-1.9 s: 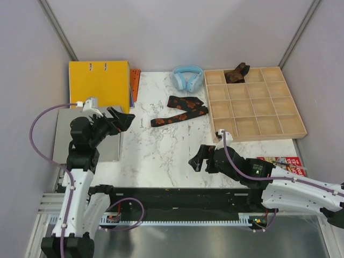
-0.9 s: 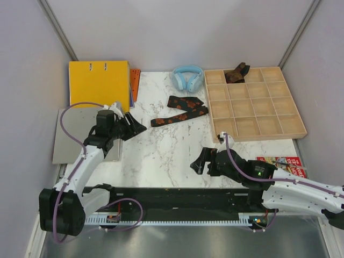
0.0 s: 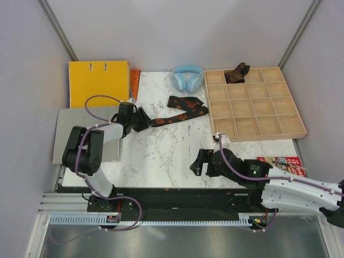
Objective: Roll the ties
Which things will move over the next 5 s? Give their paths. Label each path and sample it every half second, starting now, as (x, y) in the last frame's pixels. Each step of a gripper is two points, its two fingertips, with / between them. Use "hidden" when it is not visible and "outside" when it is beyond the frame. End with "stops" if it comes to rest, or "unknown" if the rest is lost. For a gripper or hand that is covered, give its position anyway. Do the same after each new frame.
dark tie with orange flowers: (183, 110) (183, 110) (182, 111) (177, 119) (175, 124) (167, 124) (155, 124) (153, 118) (153, 119) (167, 124) (186, 130)
robot's left gripper: (148, 126)/(154, 123) (150, 125)/(155, 122) (152, 122)/(152, 122) (141, 140)/(141, 140) (135, 159)/(135, 159) (120, 159)/(120, 159) (104, 154)/(104, 154) (101, 128)/(101, 128) (99, 128)/(99, 128) (114, 129)/(114, 129) (129, 134)/(129, 134)
robot's right gripper: (191, 167)/(206, 166) (190, 168)/(206, 167) (190, 168)/(206, 167) (173, 156)/(186, 156) (147, 158)/(147, 158) (137, 154)/(137, 154) (167, 124)/(175, 126) (159, 111)/(167, 112) (161, 111)/(162, 111) (190, 105)/(190, 105) (233, 105)/(233, 105)

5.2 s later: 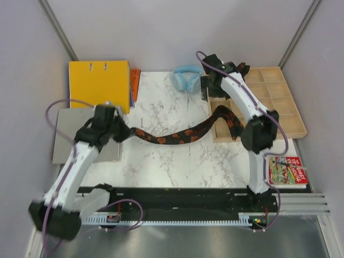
dark tie with orange flowers: (193, 132) (187, 132) (184, 133) (184, 131) (187, 121) (187, 121) (185, 123) (184, 124) (185, 121) stops
robot's left gripper: (134, 133)/(134, 133) (130, 139)/(130, 139) (126, 145)/(126, 145) (125, 147)/(125, 147) (127, 149)/(127, 149) (132, 152)/(132, 152) (132, 154)/(132, 154) (133, 156)/(133, 156) (134, 160)/(134, 160) (136, 164)/(136, 164) (133, 163)/(133, 163)
robot's right gripper: (210, 101)/(227, 100) (209, 106)/(226, 108) (221, 127)/(226, 129) (220, 113)/(226, 115) (220, 91)/(225, 93) (224, 82)/(230, 84) (220, 108)/(220, 108) (217, 98)/(217, 98) (218, 94)/(221, 95) (194, 118)/(199, 119) (155, 157)/(166, 158)

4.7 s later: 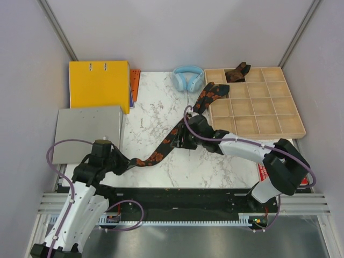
robot's left gripper: (135, 164)/(135, 164) (133, 162)/(133, 162) (132, 161)/(132, 161) (130, 161)/(130, 161) (128, 169)/(135, 162) (128, 169)/(133, 164) (135, 154)/(138, 152) (146, 146)/(147, 145) (125, 154)/(131, 148) (124, 169)/(127, 164) (124, 171)/(128, 166)
robot's right gripper: (172, 144)/(180, 145) (150, 161)/(160, 165) (150, 158)/(156, 165) (143, 158)/(144, 159) (153, 156)/(154, 157) (167, 156)/(171, 158) (165, 154)/(165, 154) (161, 148)/(161, 148) (165, 159)/(166, 159) (162, 160)/(163, 160) (160, 162)/(161, 162)

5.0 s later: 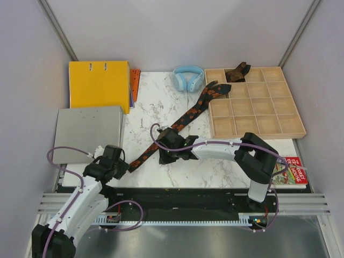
robot's left gripper: (124, 171)/(128, 166) (126, 169)/(129, 165) (128, 165)/(128, 165) (129, 163)/(129, 163) (130, 164)/(130, 164) (130, 161)/(130, 161) (130, 160)/(130, 160) (135, 156)/(135, 156) (141, 152)/(141, 152) (143, 153)/(144, 153) (141, 151)/(148, 147)
robot's right gripper: (160, 162)/(161, 162) (160, 162)/(161, 162) (160, 160)/(160, 160) (139, 154)/(139, 154) (139, 165)/(139, 165) (140, 164)/(140, 164) (139, 164)/(139, 164) (147, 163)/(147, 163) (159, 160)/(159, 160) (163, 162)/(163, 162) (160, 163)/(160, 163)

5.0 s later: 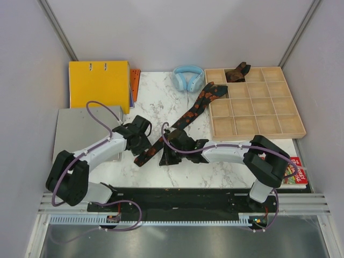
dark tie with orange flowers: (184, 121) (184, 121) (184, 121) (184, 121) (184, 121) (184, 121) (185, 121) (185, 120) (182, 124) (179, 128) (178, 128)
robot's left gripper: (141, 152)/(148, 147) (138, 149)/(149, 143) (124, 147)/(132, 139) (122, 153)/(130, 146) (126, 160)/(134, 154) (134, 164)/(140, 159) (137, 164)/(143, 159) (142, 159)/(142, 159) (140, 163)/(140, 163) (136, 166)/(136, 166) (137, 165)/(137, 165)
robot's right gripper: (160, 164)/(160, 164) (151, 158)/(151, 158) (140, 160)/(140, 160) (138, 156)/(138, 156) (146, 154)/(146, 154) (147, 155)/(147, 155) (147, 155)/(147, 155) (147, 155)/(147, 155) (144, 162)/(144, 162) (139, 169)/(139, 169) (140, 172)/(140, 172)

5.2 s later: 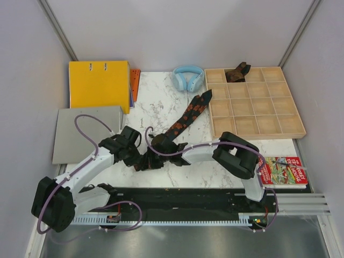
robot's left gripper: (139, 162)/(139, 162) (143, 156)/(143, 156) (138, 153)/(152, 145) (132, 148)/(145, 139) (123, 159)/(135, 149) (124, 163)/(134, 155) (130, 163)/(138, 157) (135, 162)/(142, 156) (139, 161)/(145, 157) (143, 156)/(143, 156) (139, 161)/(139, 161)
robot's right gripper: (142, 169)/(142, 169) (147, 171)/(147, 171) (149, 171)/(149, 171) (147, 162)/(147, 162) (142, 152)/(142, 152) (145, 152)/(145, 152) (149, 153)/(149, 153) (150, 152)/(150, 152) (150, 152)/(150, 152) (151, 150)/(151, 150) (163, 137)/(163, 137)

